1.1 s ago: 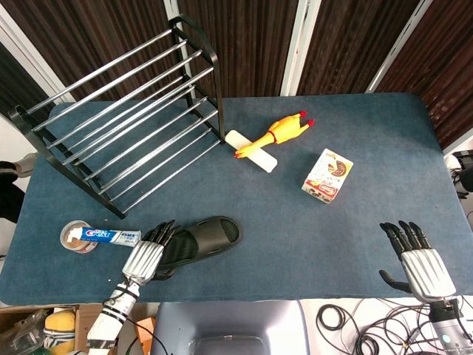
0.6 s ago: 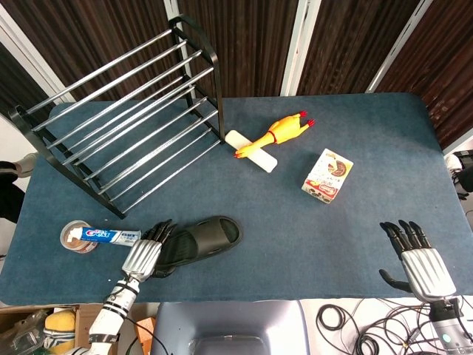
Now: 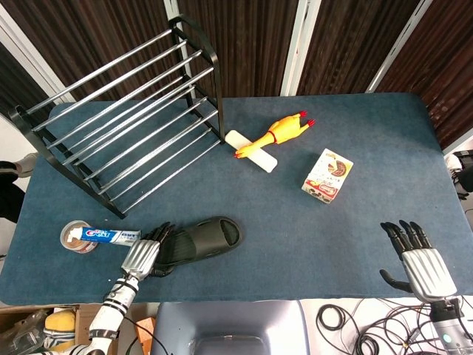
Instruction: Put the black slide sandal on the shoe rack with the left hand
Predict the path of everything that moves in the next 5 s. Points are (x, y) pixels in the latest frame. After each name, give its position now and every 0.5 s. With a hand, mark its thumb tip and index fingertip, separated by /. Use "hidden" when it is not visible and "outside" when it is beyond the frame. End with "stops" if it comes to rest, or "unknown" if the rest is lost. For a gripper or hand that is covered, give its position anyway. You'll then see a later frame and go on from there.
black slide sandal: (196, 243) (194, 240) (201, 220) (213, 176) (197, 137) (160, 121) (152, 132) (151, 136) stops
left robot hand: (174, 267)/(174, 226) (172, 265)/(173, 229) (179, 247)/(178, 211) (191, 208)/(185, 171) (183, 173)/(169, 136) (151, 158)/(128, 124) (143, 168)/(119, 135) (144, 173)/(118, 135) (157, 171)/(133, 134) (176, 161)/(154, 141) (160, 179)/(141, 147)

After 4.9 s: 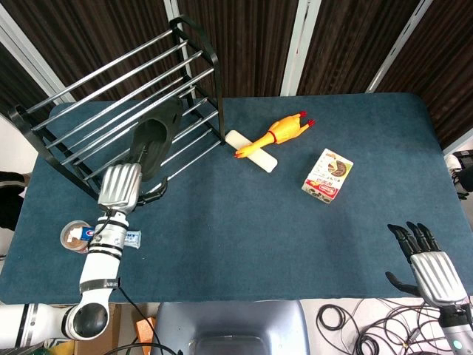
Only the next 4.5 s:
black slide sandal: (154, 138) (154, 138) (154, 136) (154, 128) (149, 130) (149, 129) (149, 129) (148, 128) (141, 124) (138, 123)
left robot hand: (166, 177)/(146, 146) (144, 184)/(128, 149) (149, 188)/(133, 154) (166, 189)/(154, 154) (181, 181)/(168, 146) (193, 184)/(177, 149) (214, 184)/(207, 146) (209, 174)/(196, 140) (199, 166)/(188, 131) (201, 171)/(191, 135)

